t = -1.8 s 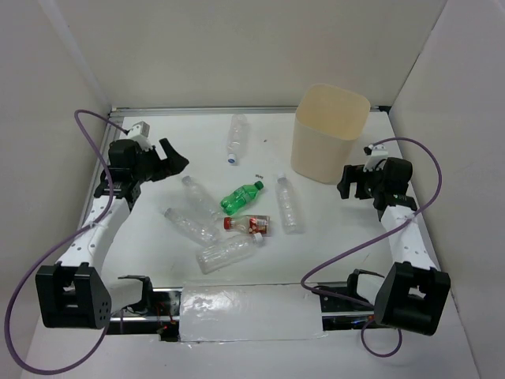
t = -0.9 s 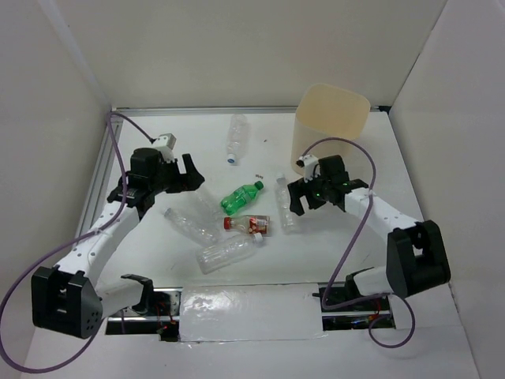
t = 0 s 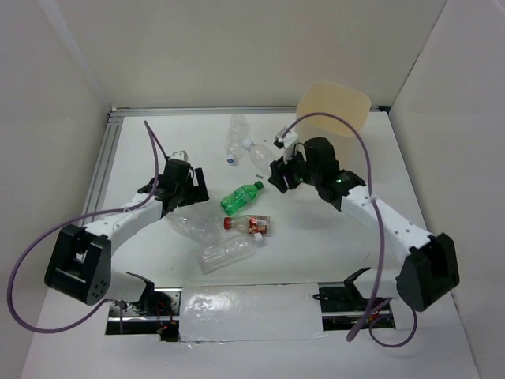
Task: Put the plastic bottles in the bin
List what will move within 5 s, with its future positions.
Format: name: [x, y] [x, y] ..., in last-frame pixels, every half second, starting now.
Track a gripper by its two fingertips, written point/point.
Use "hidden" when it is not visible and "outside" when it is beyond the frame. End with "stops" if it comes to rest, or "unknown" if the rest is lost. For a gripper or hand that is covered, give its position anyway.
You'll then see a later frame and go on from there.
clear bottle with white cap: [269, 167] [314, 72] hidden hidden hidden hidden hidden hidden hidden hidden hidden
clear bottle with white cap: [202, 199] [202, 199] [201, 198] [228, 148] [285, 99] [314, 83] [320, 78] hidden hidden hidden hidden
large clear bottle: [229, 253] [229, 253] [230, 255] [232, 259] [236, 262] stops
robot's left gripper: [182, 199]/[206, 194] [185, 196]/[208, 190] [188, 197]/[207, 192] [223, 148]/[238, 148] [291, 73]/[305, 76] [323, 86]/[336, 88] [326, 87]/[339, 86] [311, 100]/[335, 104] [189, 155]/[203, 153] [167, 226]/[189, 213] [174, 235]/[194, 219]
robot's right gripper: [270, 179]/[281, 168] [308, 84]/[324, 78] [322, 105]/[344, 98] [345, 109]/[351, 106] [337, 161]/[337, 161] [337, 162]/[337, 162] [328, 183]/[328, 181] [310, 205]/[318, 177] [272, 213]/[265, 188] [252, 199]/[241, 178] [251, 205]/[240, 194]

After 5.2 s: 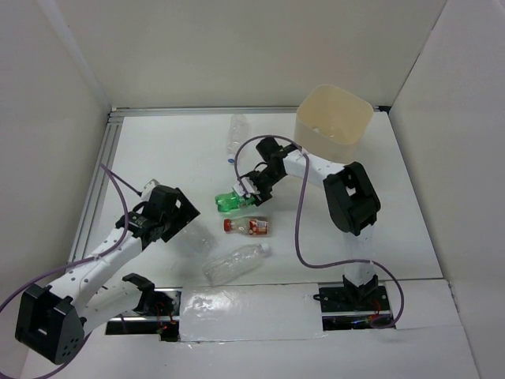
clear bottle with white cap: [191, 230] [191, 230] [191, 229] [189, 227] [224, 155] [280, 87] [316, 97] [324, 115] [327, 120] stops
green bottle: [238, 201] [246, 94] [318, 77] hidden hidden hidden hidden hidden hidden hidden hidden
small bottle with red cap and label: [247, 226] [248, 224] [248, 224] [248, 224] [248, 224] [248, 224] [248, 224] [248, 224] [246, 216] [238, 189] [279, 94]
robot's left gripper: [178, 229]/[197, 212] [176, 236]/[197, 220] [180, 234]/[201, 219] [183, 235]/[204, 220] [215, 190]/[226, 187] [291, 81]/[302, 81] [316, 94]/[333, 94] [303, 102]/[325, 106] [187, 154]/[213, 163] [200, 209]/[222, 220] [224, 226]/[242, 243]
robot's right gripper: [251, 204]/[241, 191] [242, 109]/[248, 89] [325, 107]/[338, 94] [331, 126]/[352, 106] [358, 124]/[358, 124] [338, 179]/[346, 159] [323, 216]/[329, 188] [291, 232]/[285, 204] [258, 236]/[253, 213] [250, 227]/[248, 212] [272, 115]/[280, 99]

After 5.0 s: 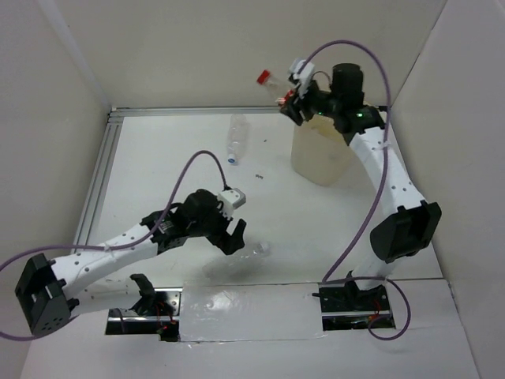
small bottle with red cap and label: [280, 92] [340, 116] [350, 130] stops
large clear bottle: [237, 263] [234, 261] [240, 251] [278, 184] [317, 97] [319, 102] [338, 114] stops
robot's left gripper: [226, 227]/[244, 244] [238, 237]/[253, 259] [239, 252]/[247, 267] [290, 155]/[302, 168] [325, 82]/[338, 89] [320, 86]/[339, 87] [322, 91]/[342, 97] [201, 120]/[227, 126] [175, 189]/[199, 189] [174, 197]/[198, 196] [181, 198]/[204, 198]
robot's right gripper: [279, 111]/[289, 96] [334, 122]/[355, 107] [361, 131]/[382, 112] [370, 129]/[370, 129] [357, 163]/[357, 163] [344, 186]/[344, 185] [332, 198]/[340, 175] [265, 165]/[268, 154] [216, 133]/[237, 127] [231, 134]/[250, 134] [227, 147]/[245, 144]

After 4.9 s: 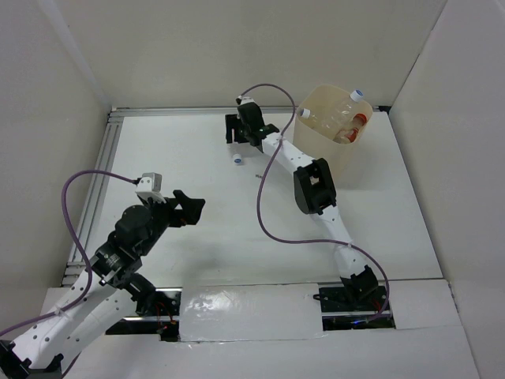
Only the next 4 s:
large clear bottle: [341, 115] [341, 115] [341, 115] [341, 115] [337, 118] [330, 127] [327, 130] stops
clear bottle with blue cap: [234, 139] [235, 138] [279, 81] [383, 60] [375, 77] [347, 85] [321, 89] [332, 96] [338, 99]
robot's left gripper: [180, 199]/[203, 199] [179, 198]/[202, 199] [198, 196]/[219, 199] [206, 193]/[227, 197] [210, 195]/[231, 200] [208, 196]/[229, 200] [207, 197]/[228, 202] [209, 200]/[230, 205] [216, 195]/[236, 201]
robot's right gripper: [227, 139]/[243, 137] [228, 150]/[240, 145] [292, 54]/[309, 42] [375, 63]/[392, 57] [364, 96]/[373, 91] [343, 94]/[351, 86] [316, 101]/[324, 93] [329, 108]/[344, 96] [352, 88]/[374, 74]

